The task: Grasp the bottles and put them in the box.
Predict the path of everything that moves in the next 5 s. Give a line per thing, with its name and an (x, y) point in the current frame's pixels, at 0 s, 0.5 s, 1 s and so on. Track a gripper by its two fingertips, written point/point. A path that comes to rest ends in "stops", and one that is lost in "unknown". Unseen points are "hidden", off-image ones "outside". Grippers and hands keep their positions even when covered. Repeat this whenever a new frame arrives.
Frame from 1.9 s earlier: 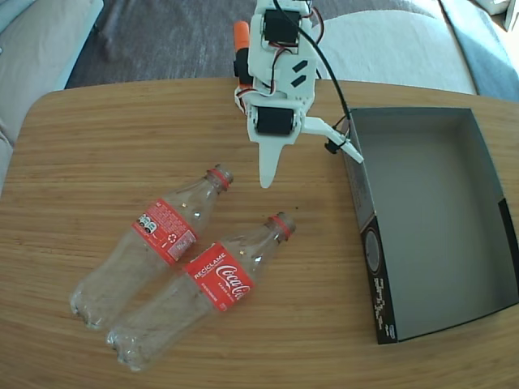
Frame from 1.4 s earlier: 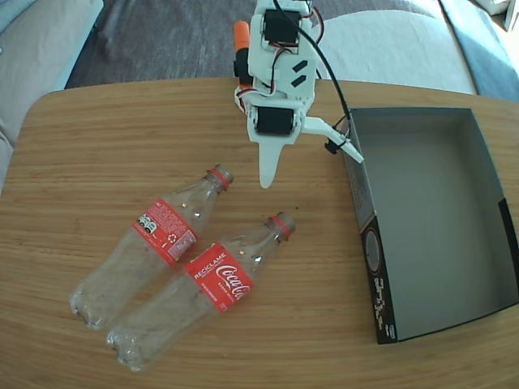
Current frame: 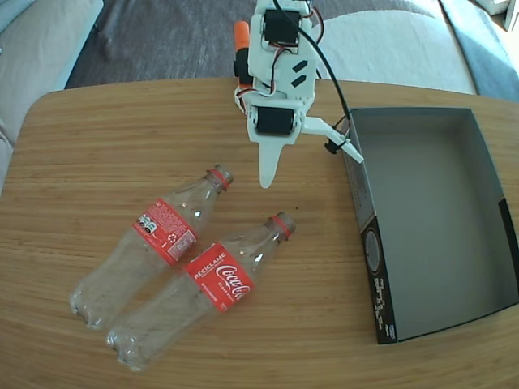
gripper: (266, 184)/(266, 184) (267, 184)/(267, 185) (266, 184)/(266, 184) (267, 183)/(267, 183) (263, 202)/(268, 209) (278, 189)/(309, 211) (279, 163)/(312, 192) (297, 167)/(341, 198) (297, 180)/(337, 218) (296, 180)/(325, 224) (285, 188)/(311, 233)

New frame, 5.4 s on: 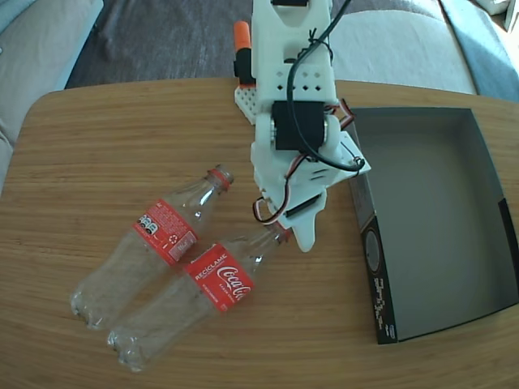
gripper: (276, 198)/(301, 244) (276, 210)/(301, 256) (274, 216)/(300, 260) (272, 213)/(301, 255) (270, 216)/(298, 257) (264, 218)/(294, 258) (263, 218)/(285, 249) (263, 218)/(281, 243) (263, 218)/(276, 235) stops

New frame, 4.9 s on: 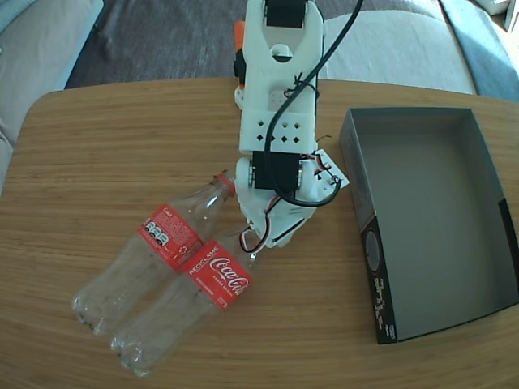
clear Coca-Cola bottle with red label: (197, 291) (195, 303) (193, 301) (295, 272) (397, 242) (455, 221) (459, 210) (441, 221) (420, 220) (413, 217) (424, 217)
clear Coca-Cola bottle with red label: (154, 254) (154, 254) (160, 260) (157, 256) (153, 253) (154, 253) (160, 260) (147, 246) (140, 238) (147, 245) (159, 259)
gripper: (263, 218)/(274, 234) (263, 226)/(275, 243) (271, 216)/(286, 232) (327, 179)/(349, 189) (383, 155)/(407, 157) (392, 125)/(413, 124) (396, 124)/(415, 123) (392, 136)/(410, 137) (376, 134)/(394, 137) (369, 132)/(387, 135) (378, 136)/(397, 138)

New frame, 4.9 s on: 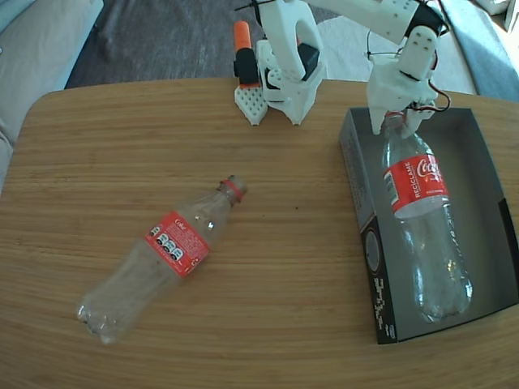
clear Coca-Cola bottle with red label: (424, 216) (424, 220) (422, 223) (420, 226) (419, 228) (417, 230) (416, 231) (419, 230) stops
clear Coca-Cola bottle with red label: (161, 260) (153, 252) (150, 249) (150, 248) (157, 256) (158, 258) (152, 251) (154, 254) (158, 257) (153, 253) (154, 254)
gripper: (377, 135)/(395, 136) (374, 138)/(392, 140) (376, 145)/(393, 147) (375, 145)/(393, 147) (376, 145)/(399, 148) (376, 146)/(408, 149) (381, 147)/(423, 151) (384, 155)/(434, 165) (379, 160)/(435, 181) (311, 168)/(355, 211) (249, 157)/(263, 211)

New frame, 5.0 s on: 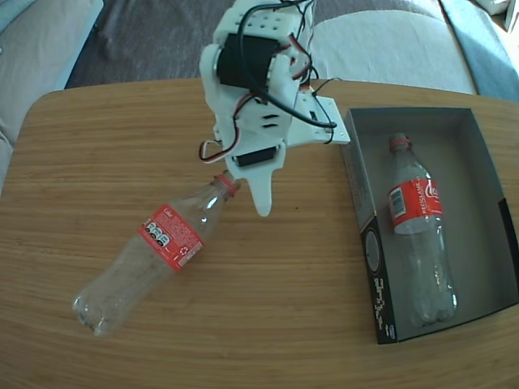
gripper: (249, 157)/(263, 211) (235, 152)/(240, 206) (229, 154)/(250, 202) (224, 162)/(254, 205) (218, 166)/(245, 210) (213, 174)/(239, 218) (216, 177)/(245, 218) (213, 185)/(242, 226) (208, 193)/(238, 234) (209, 191)/(244, 228) (211, 193)/(247, 228)

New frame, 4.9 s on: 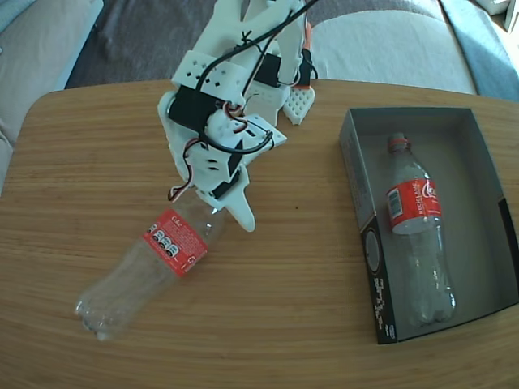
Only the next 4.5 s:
clear Coca-Cola bottle with red label: (158, 259) (157, 257) (157, 257) (157, 257) (157, 258) (153, 257) (142, 255) (131, 255) (164, 252) (238, 261)
gripper: (212, 193)/(248, 228) (215, 190)/(253, 223) (212, 199)/(250, 232) (213, 200)/(250, 233) (213, 200)/(248, 231) (213, 199)/(225, 209) (214, 197)/(225, 207) (215, 204)/(225, 217) (270, 202)/(281, 217) (385, 184)/(404, 194)

